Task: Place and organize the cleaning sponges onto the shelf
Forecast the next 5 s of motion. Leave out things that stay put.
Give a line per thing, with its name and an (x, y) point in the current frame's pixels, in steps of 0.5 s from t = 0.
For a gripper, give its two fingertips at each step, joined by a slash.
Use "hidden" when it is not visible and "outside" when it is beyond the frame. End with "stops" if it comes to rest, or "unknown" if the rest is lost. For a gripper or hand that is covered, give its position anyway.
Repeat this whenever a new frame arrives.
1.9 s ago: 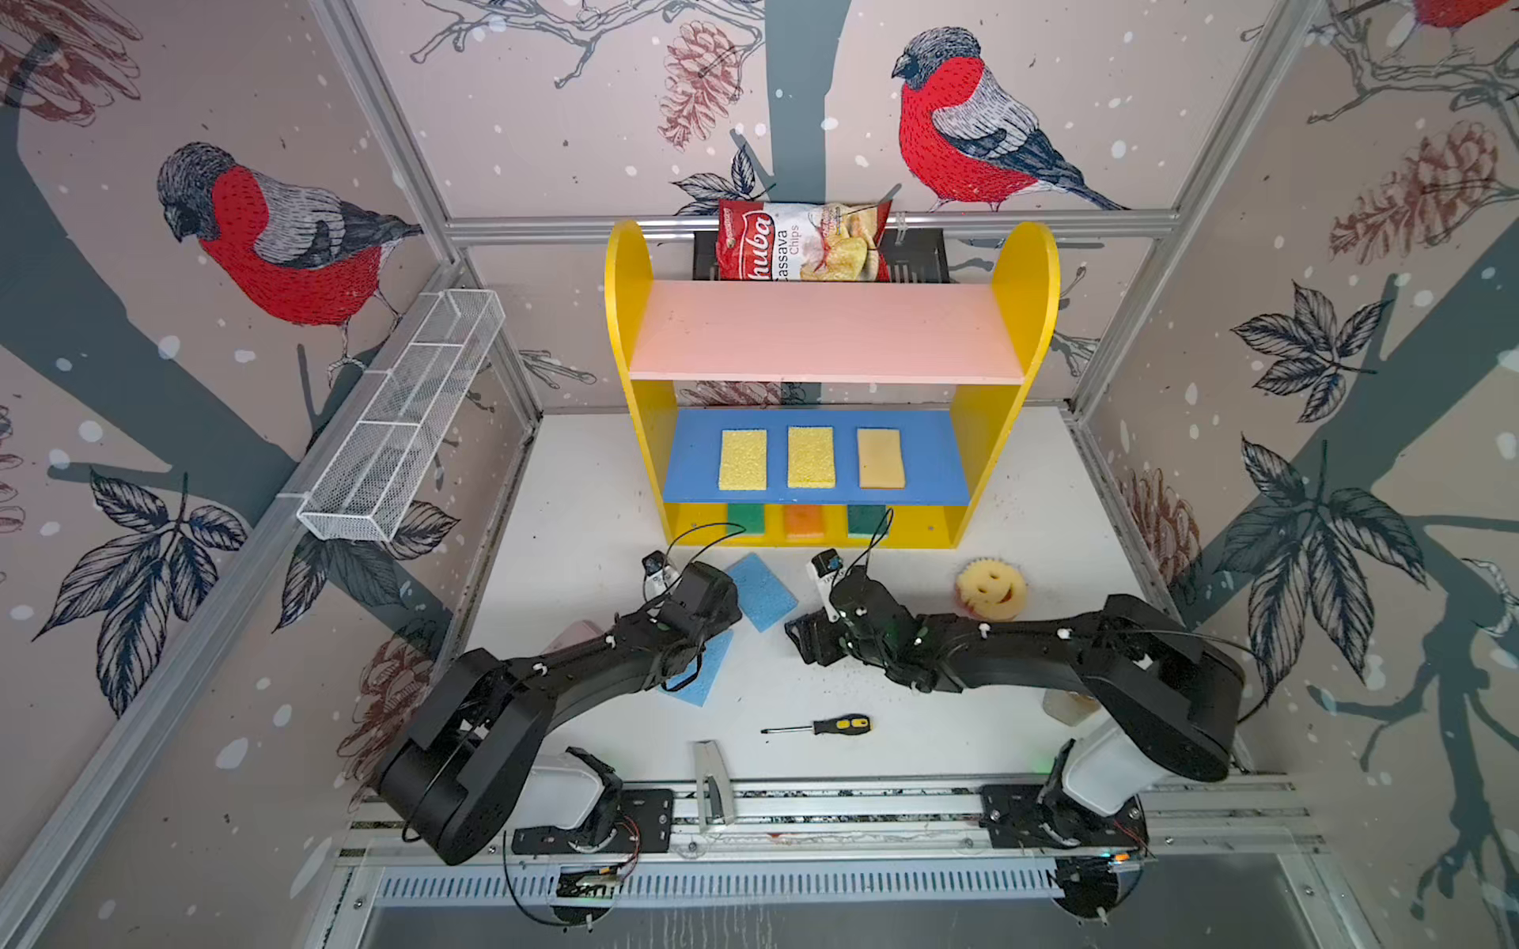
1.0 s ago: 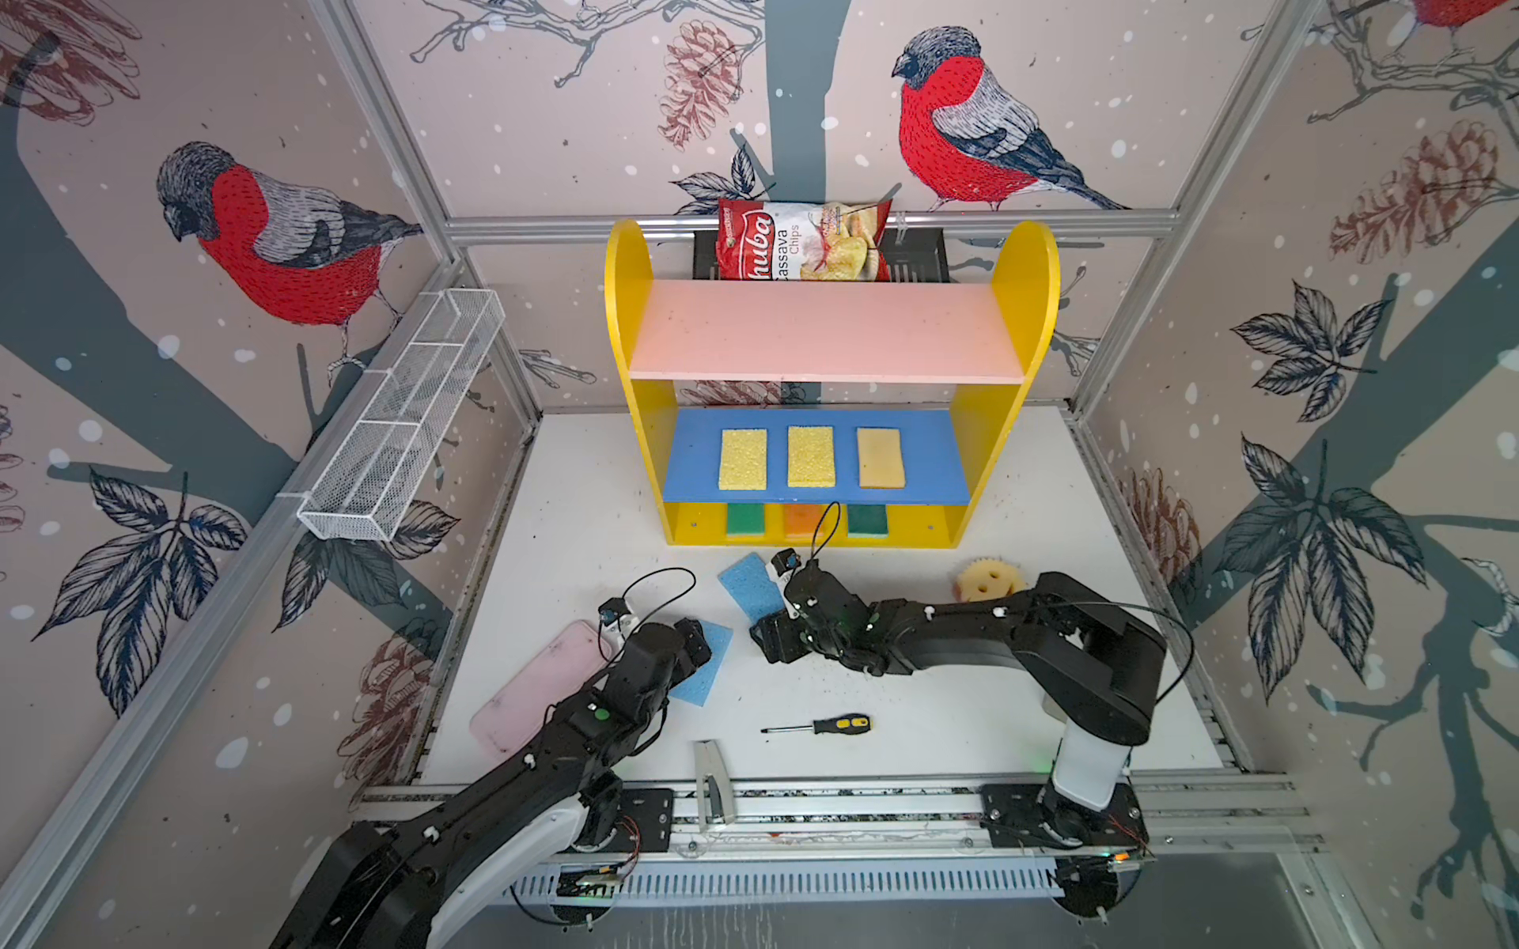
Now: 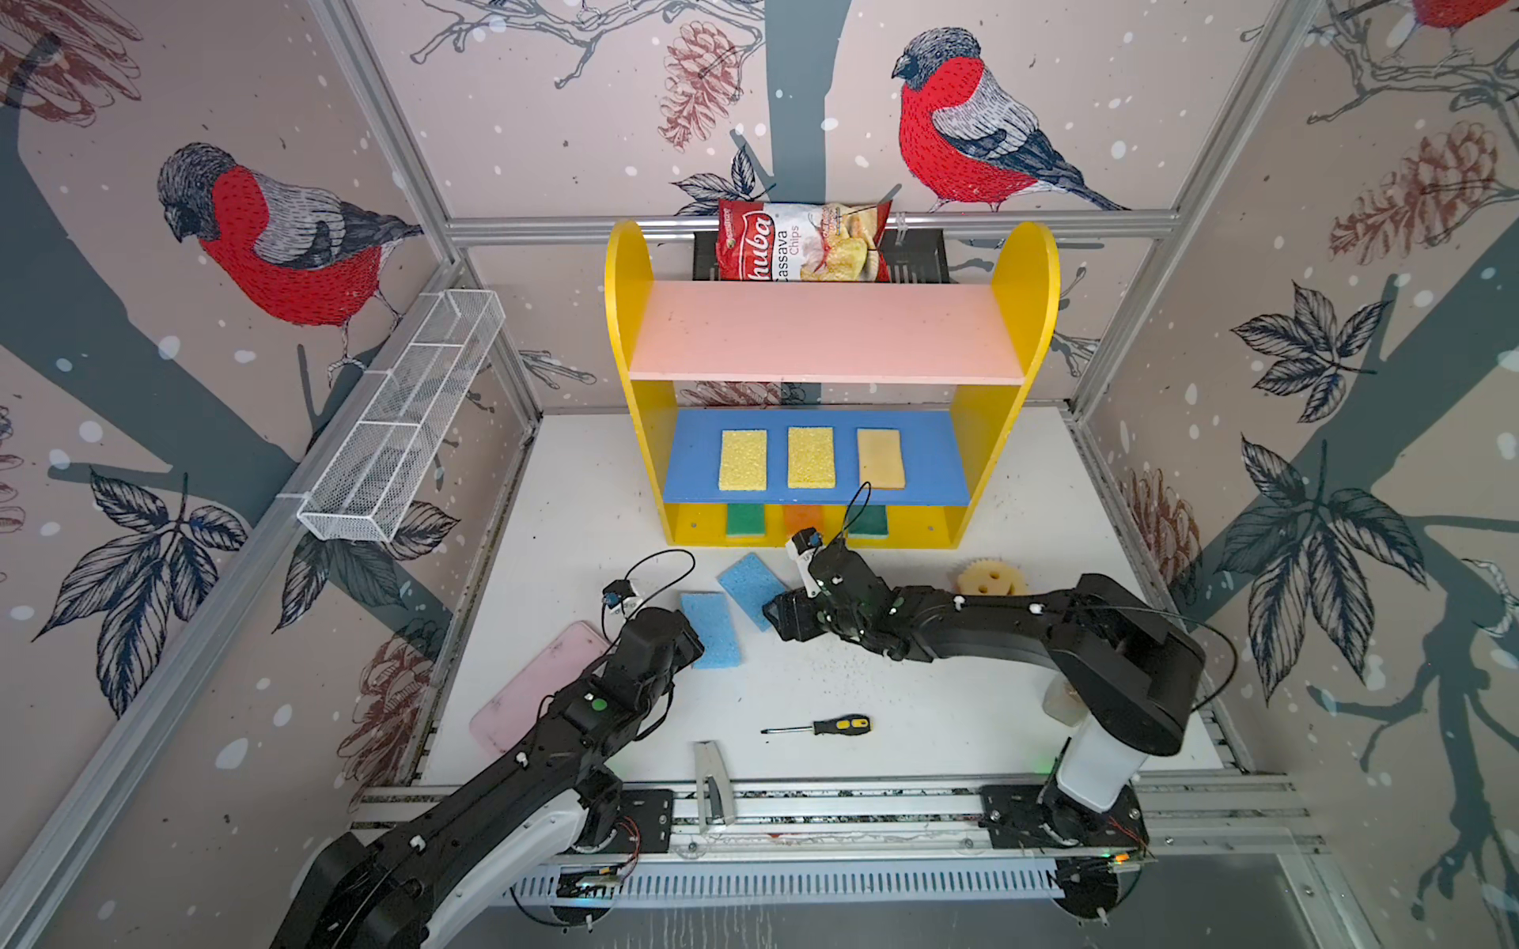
blue rectangular sponge: (710, 629) (707, 579) (714, 541) (703, 577) (698, 584) (698, 584) (700, 582) (700, 579) (701, 574) (703, 569) (714, 560)
robot's left gripper: (684, 621)/(685, 620) (681, 570)/(682, 570) (687, 533)/(688, 532) (688, 519)/(689, 519) (653, 573)/(681, 553) (653, 612)/(677, 591) (677, 593)/(687, 585) (685, 590)/(687, 588) (677, 582)/(678, 581) (684, 576)/(685, 576) (695, 572)/(695, 571)
robot's right gripper: (765, 609)/(799, 597) (752, 589)/(782, 573) (727, 563)/(750, 554) (717, 534)/(724, 532) (715, 556)/(728, 553) (727, 572)/(743, 568) (739, 572)/(756, 568) (743, 569)/(760, 566) (743, 561)/(765, 559) (718, 558)/(739, 556) (714, 564)/(715, 564)

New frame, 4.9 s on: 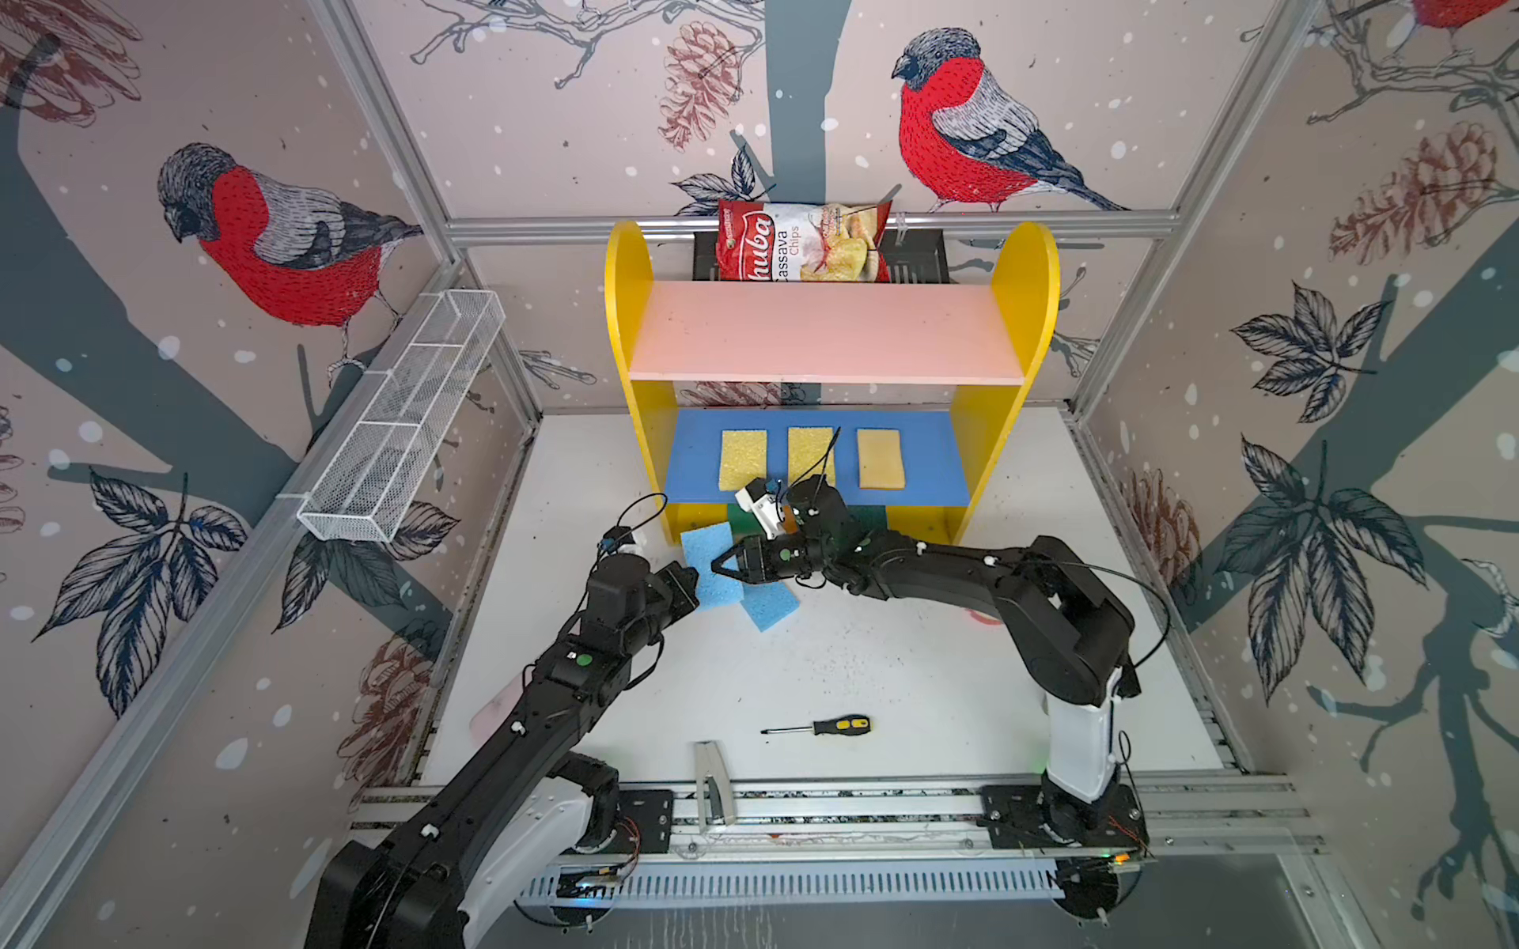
blue rectangular sponge: (712, 565) (719, 543) (714, 510) (701, 437) (681, 339) (696, 319) (712, 324) (717, 321) (722, 322) (724, 329) (719, 337)
robot's left gripper: (694, 572)/(695, 572) (678, 571)/(710, 551) (670, 527)/(703, 516) (693, 447)/(704, 447) (648, 324)/(687, 327) (649, 262)/(683, 262) (694, 268)/(702, 268) (710, 293)/(712, 293) (704, 314)/(706, 314) (704, 314)/(706, 314) (705, 287)/(715, 285)
robot's right gripper: (713, 566)/(720, 565) (720, 544)/(721, 544) (719, 508)/(720, 508) (705, 443)/(706, 442) (680, 339)/(681, 338) (694, 333)/(695, 333) (709, 322)/(711, 321) (708, 322)/(710, 321) (701, 324)/(730, 314) (735, 309)/(772, 302) (743, 309)/(774, 305)

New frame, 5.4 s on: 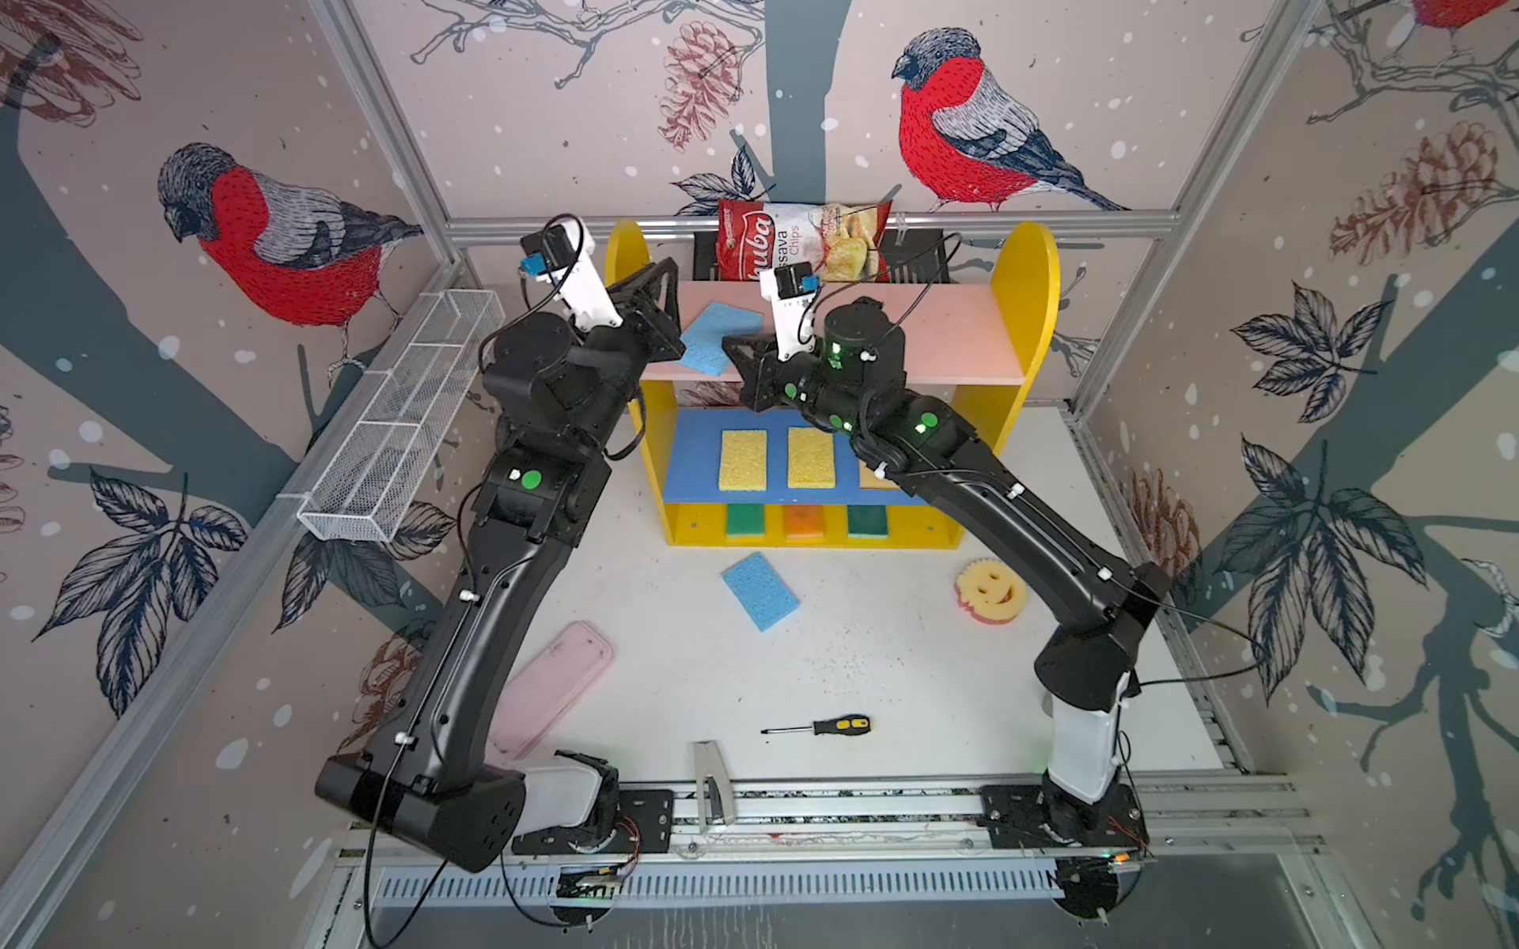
robot's left gripper: (658, 266)/(673, 263) (612, 283)/(630, 276) (631, 292)/(649, 287) (637, 297)/(654, 292) (640, 298)/(657, 293) (644, 299)/(660, 293) (646, 302)/(662, 295) (651, 305)/(666, 299) (614, 327)/(634, 322) (614, 409)/(638, 405) (577, 492)/(641, 472)
robot's right gripper: (723, 342)/(724, 341) (677, 381)/(679, 380) (702, 361)/(704, 361) (710, 358)/(711, 358) (723, 356)/(725, 356) (736, 351)/(738, 350) (748, 348)/(749, 348) (767, 344)/(768, 344) (800, 403)/(804, 403) (815, 465)/(848, 459) (806, 585)/(841, 579)

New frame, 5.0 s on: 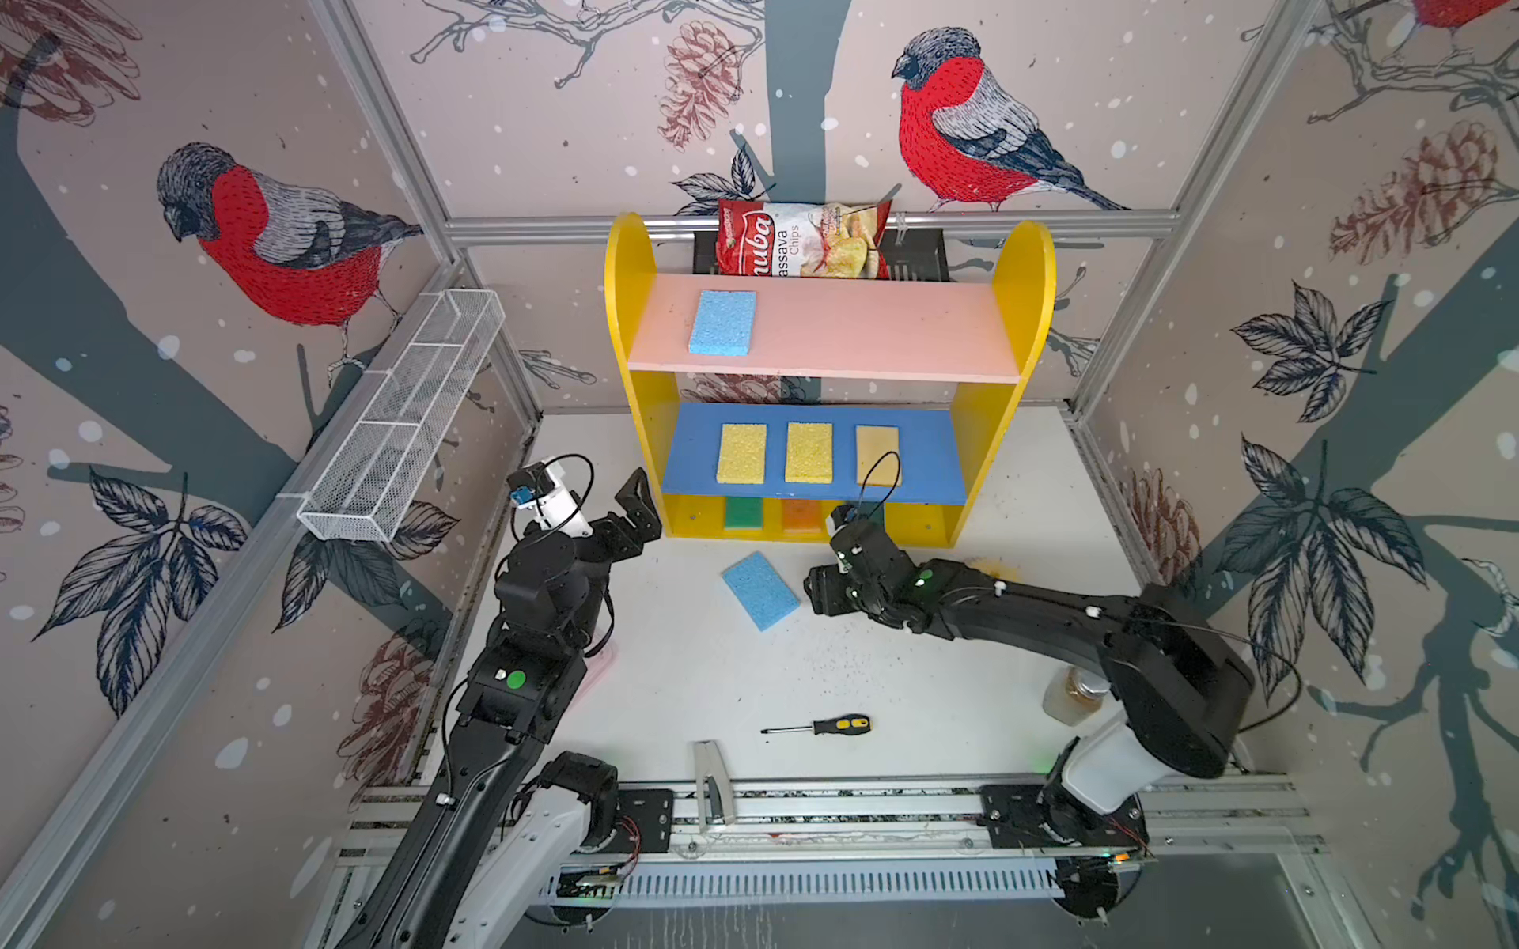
blue rectangular sponge: (759, 591) (759, 591) (757, 591) (755, 593) (755, 593) (754, 590) (752, 574) (750, 558) (780, 516) (785, 499) (785, 487)
robot's left gripper: (577, 492)/(641, 472) (569, 495)/(631, 472) (572, 498)/(633, 475) (576, 498)/(636, 475) (576, 499)/(635, 475) (572, 500)/(631, 475) (579, 505)/(632, 478) (616, 497)/(665, 479) (726, 502)/(763, 508) (785, 500)/(785, 500) (783, 492)/(784, 492)
robot's right gripper: (806, 585)/(841, 579) (782, 616)/(817, 609) (784, 616)/(792, 614) (788, 614)/(788, 613) (772, 591)/(803, 581) (757, 593)/(782, 586) (752, 596)/(753, 596) (770, 557)/(771, 557) (807, 510)/(808, 510) (802, 504)/(802, 504) (811, 500)/(829, 493)

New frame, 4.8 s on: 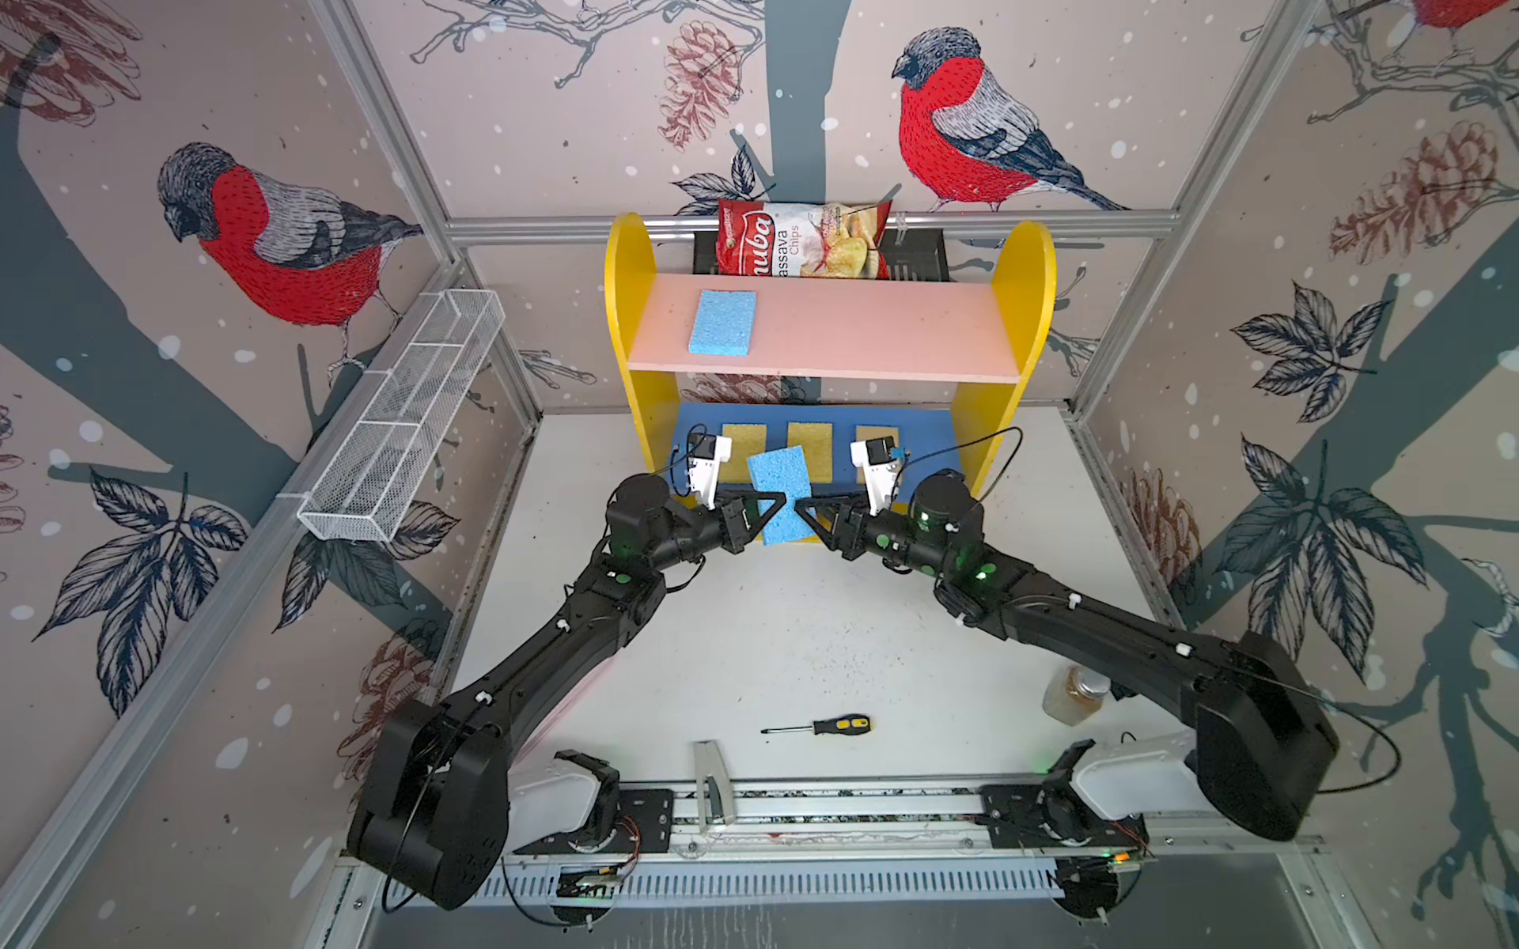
blue rectangular sponge: (783, 496) (788, 476) (792, 457) (805, 390) (813, 339) (809, 325) (810, 314) (816, 311) (816, 309) (818, 316) (819, 323)
robot's left gripper: (783, 497)/(784, 498) (785, 488)/(786, 489) (771, 478)/(786, 485) (710, 456)/(756, 474) (694, 461)/(745, 475) stops
robot's right gripper: (798, 504)/(812, 499) (802, 510)/(808, 505) (805, 491)/(805, 490) (816, 441)/(817, 440) (821, 363)/(822, 362) (810, 346)/(811, 346) (816, 344)/(818, 344) (824, 341)/(826, 340) (815, 337)/(832, 335) (821, 327)/(855, 324) (825, 324)/(864, 321)

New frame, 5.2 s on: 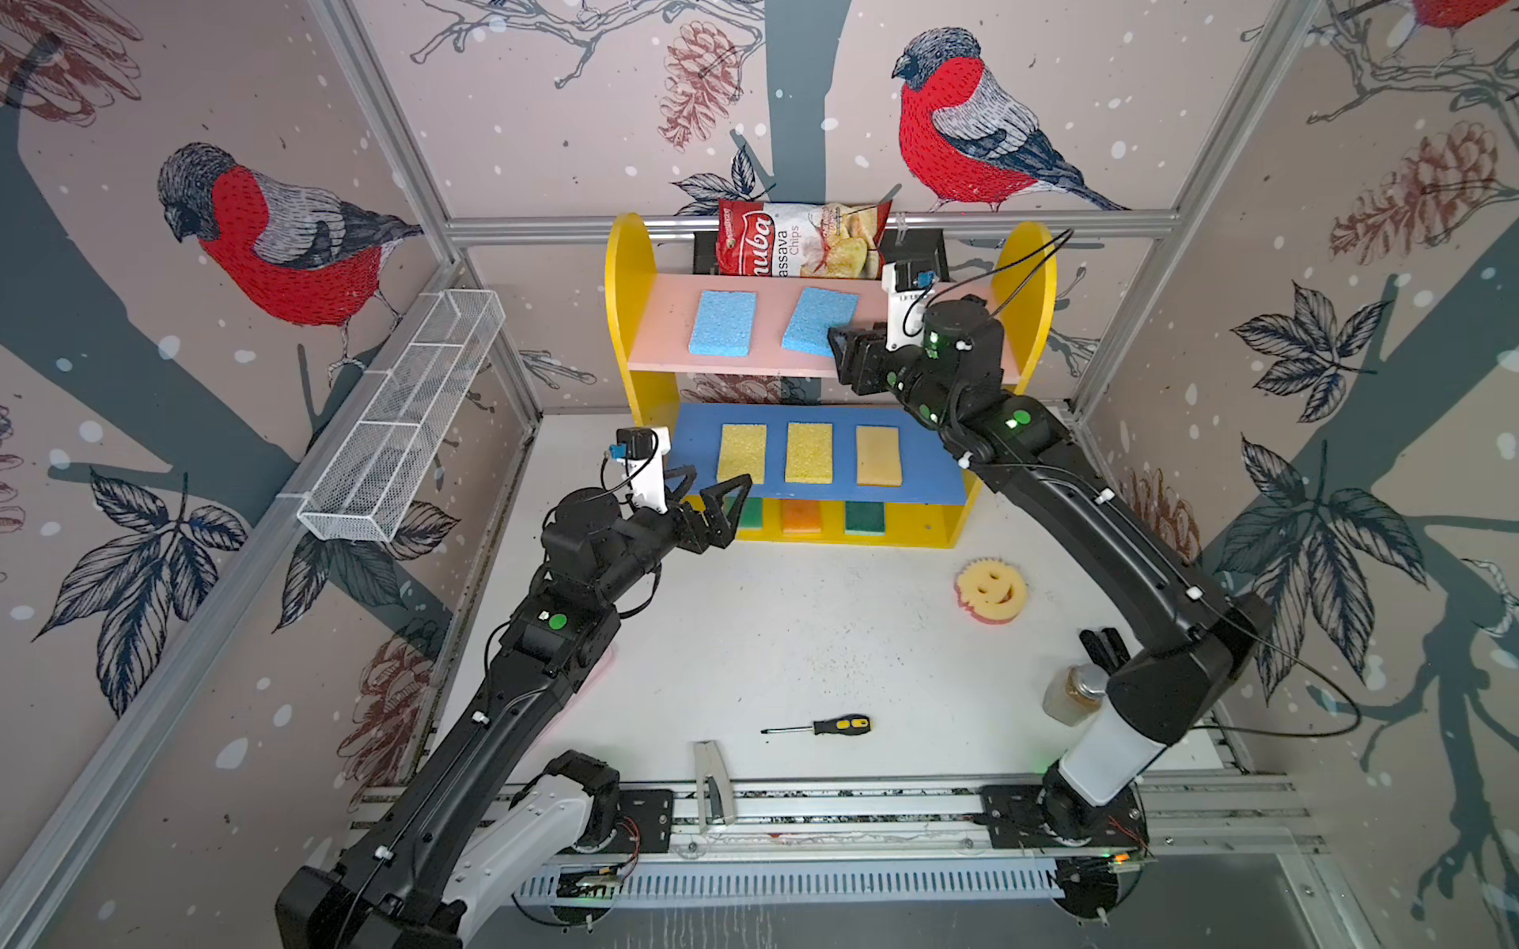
robot's left gripper: (696, 468)/(748, 479) (698, 469)/(749, 477) (693, 466)/(747, 477) (690, 465)/(745, 476) (695, 463)/(748, 473) (694, 461)/(748, 471) (691, 461)/(745, 472) (692, 462)/(747, 472) (692, 463)/(747, 471) (675, 461)/(732, 463) (680, 460)/(731, 452)
robot's right gripper: (829, 333)/(870, 329) (829, 334)/(872, 328) (810, 325)/(833, 322) (831, 326)/(835, 325) (856, 331)/(857, 331) (827, 330)/(859, 330) (842, 323)/(851, 323) (840, 327)/(860, 327) (852, 324)/(882, 324) (905, 354)/(935, 354) (957, 455)/(989, 459)

